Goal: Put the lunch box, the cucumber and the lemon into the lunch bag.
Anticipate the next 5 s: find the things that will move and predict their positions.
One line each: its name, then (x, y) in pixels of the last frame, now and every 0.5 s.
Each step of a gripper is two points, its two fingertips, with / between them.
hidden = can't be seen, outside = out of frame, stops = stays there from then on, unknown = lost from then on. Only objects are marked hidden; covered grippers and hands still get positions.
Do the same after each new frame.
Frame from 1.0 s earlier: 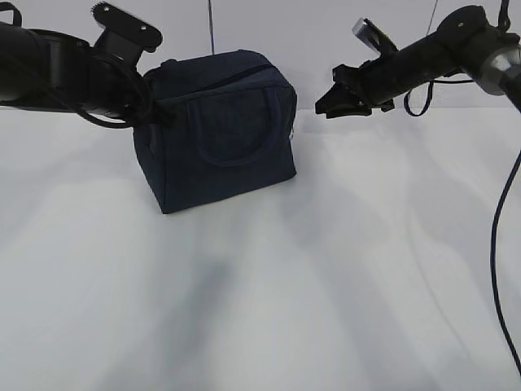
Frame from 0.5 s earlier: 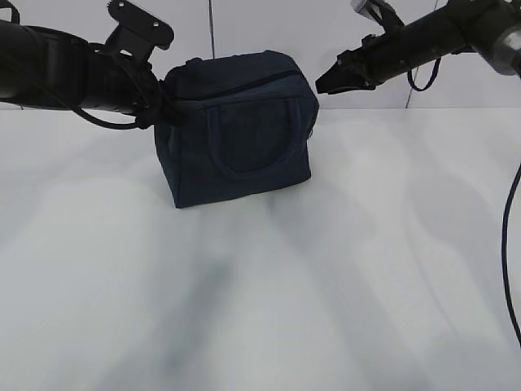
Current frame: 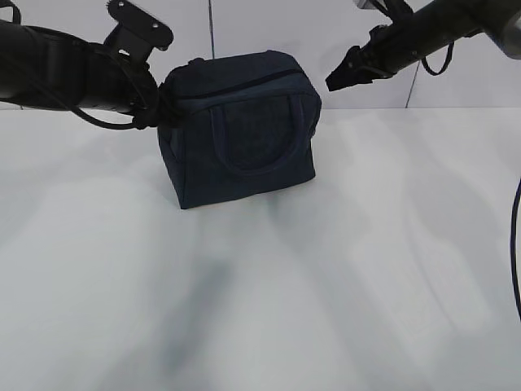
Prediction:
robot's left gripper: (151, 86)/(177, 103) (131, 35)/(163, 48) outside outside outside outside stops
robot's right gripper: (330, 88)/(343, 84) (340, 66)/(356, 61) (352, 26)/(371, 22) outside outside outside outside outside outside outside outside

